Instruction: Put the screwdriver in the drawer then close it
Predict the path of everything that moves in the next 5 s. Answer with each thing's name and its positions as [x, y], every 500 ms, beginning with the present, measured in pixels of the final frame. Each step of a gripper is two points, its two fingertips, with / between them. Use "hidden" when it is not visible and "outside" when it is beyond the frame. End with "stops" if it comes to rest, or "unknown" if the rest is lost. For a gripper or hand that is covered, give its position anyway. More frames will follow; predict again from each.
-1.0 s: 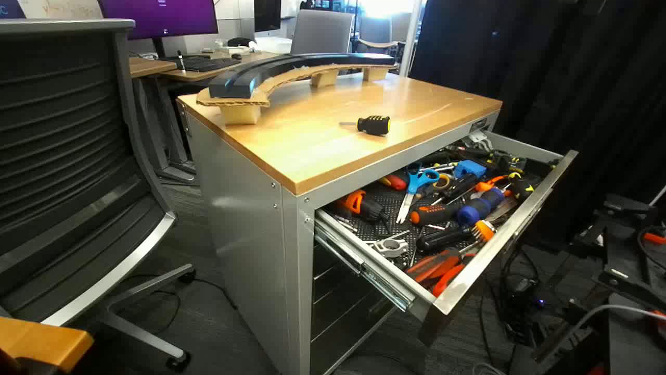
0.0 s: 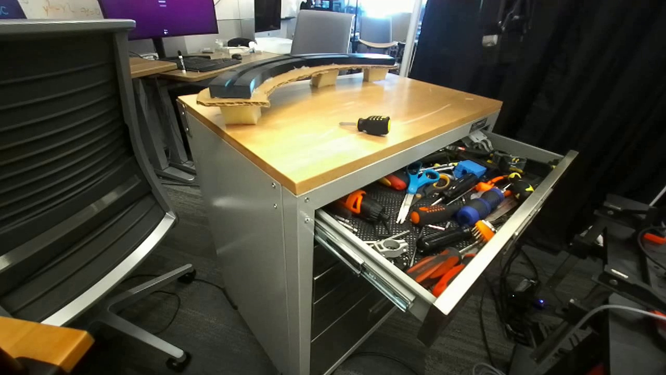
stubby black and yellow screwdriver: [369, 125] [369, 125] [369, 125] [371, 125] [388, 131] [398, 150] [406, 174] [415, 197] [416, 202] [412, 200] [380, 183]
metal tool drawer with black front: [446, 221] [446, 221] [446, 221] [446, 221] [446, 221] [446, 221] [446, 221] [446, 221] [446, 221] [442, 219] [408, 200]
gripper: [507, 62]/[488, 66] [433, 88]/[416, 100] [388, 107]/[371, 120] [373, 123]/[364, 131] [383, 133]/[383, 138] [404, 143]/[414, 148] [426, 136]/[447, 148] [499, 160]/[508, 177] [571, 186]/[565, 205] [555, 206]/[543, 214] [494, 187]/[493, 189]

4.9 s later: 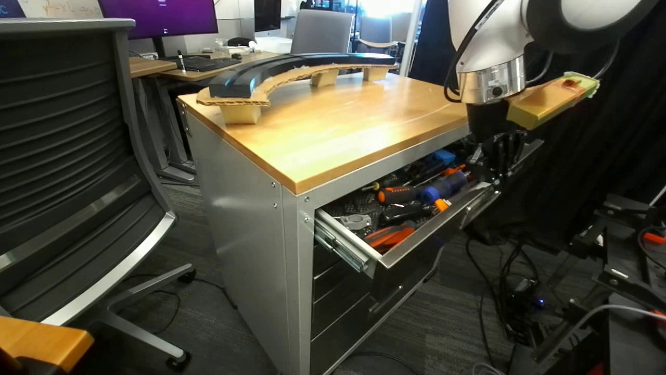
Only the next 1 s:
metal tool drawer with black front: [412, 202] [380, 184] [365, 175]
gripper: [502, 191]/[500, 192] [457, 170]/[455, 172] [434, 159]/[433, 161]

